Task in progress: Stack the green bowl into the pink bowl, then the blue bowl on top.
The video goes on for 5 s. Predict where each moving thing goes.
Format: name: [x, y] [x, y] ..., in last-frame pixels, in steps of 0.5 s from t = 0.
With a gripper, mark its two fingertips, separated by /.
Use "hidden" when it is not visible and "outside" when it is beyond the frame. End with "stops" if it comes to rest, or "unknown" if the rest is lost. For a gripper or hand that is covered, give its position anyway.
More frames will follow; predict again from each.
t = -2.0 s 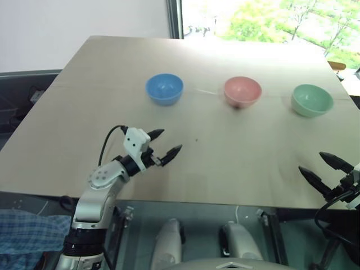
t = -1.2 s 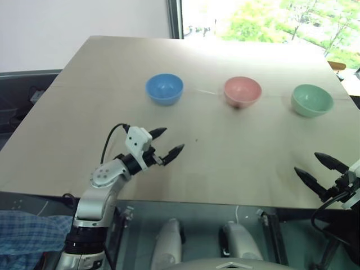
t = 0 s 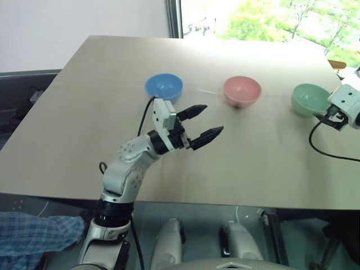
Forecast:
pink bowl: [242, 92] [242, 92] [242, 92] [242, 92] [242, 92] [246, 87] [242, 95] [235, 116] [229, 130] stops
left gripper: [208, 105]/[224, 127] [201, 104]/[218, 124] [187, 103]/[206, 119] [174, 103]/[195, 119] [176, 105]/[197, 121] [177, 105]/[198, 121] [181, 105]/[201, 122] [185, 106]/[204, 123] [190, 106]/[209, 124] [196, 103]/[214, 122] [203, 98]/[220, 119]
right gripper: [330, 93]/[313, 114] [283, 86]/[271, 107] [243, 83]/[234, 106] [234, 87]/[226, 108] [239, 94]/[233, 113] [240, 100]/[237, 107] [242, 111]/[239, 117] [233, 129]/[236, 145] [231, 135]/[238, 162] [271, 114]/[269, 140] [305, 101]/[301, 123]

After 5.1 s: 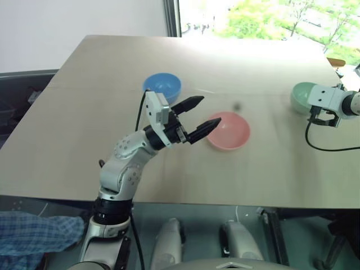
green bowl: [312, 101] [310, 96] [307, 88] [265, 87] [233, 107] [224, 122] [230, 129] stops
left gripper: [204, 97]/[222, 118] [204, 99]/[221, 119] [201, 103]/[219, 122] [200, 107]/[216, 128] [194, 113]/[210, 134] [188, 118]/[203, 139] [183, 108]/[199, 127] [176, 97]/[191, 115] [170, 92]/[182, 108] [165, 90]/[174, 104] [166, 91]/[171, 100]
right gripper: [312, 99]/[307, 119] [305, 101]/[301, 116] [299, 101]/[296, 108] [262, 105]/[259, 112] [233, 126]/[231, 134] [222, 135]/[222, 146] [246, 116]/[242, 135] [265, 99]/[256, 119] [270, 88]/[260, 108] [273, 82]/[262, 102] [277, 81]/[265, 101]

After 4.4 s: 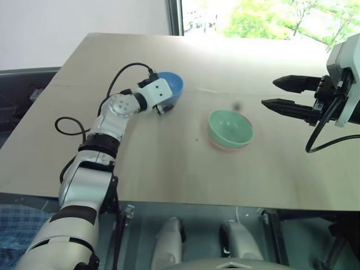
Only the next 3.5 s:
blue bowl: [164, 89] [162, 84] [160, 79] [179, 79] [217, 91] [243, 130] [237, 125] [237, 125]
left gripper: [165, 90]/[174, 105] [166, 91]/[172, 101] [166, 91]/[169, 97] [183, 95]/[185, 100] [215, 111]/[218, 118] [244, 116]/[238, 137] [227, 98]/[229, 128] [180, 110]/[191, 128]
right gripper: [272, 82]/[261, 102] [276, 81]/[264, 101] [280, 81]/[268, 100] [281, 82]/[268, 101] [281, 84]/[268, 102] [281, 86]/[268, 103] [281, 89]/[269, 107] [291, 120]/[281, 136]

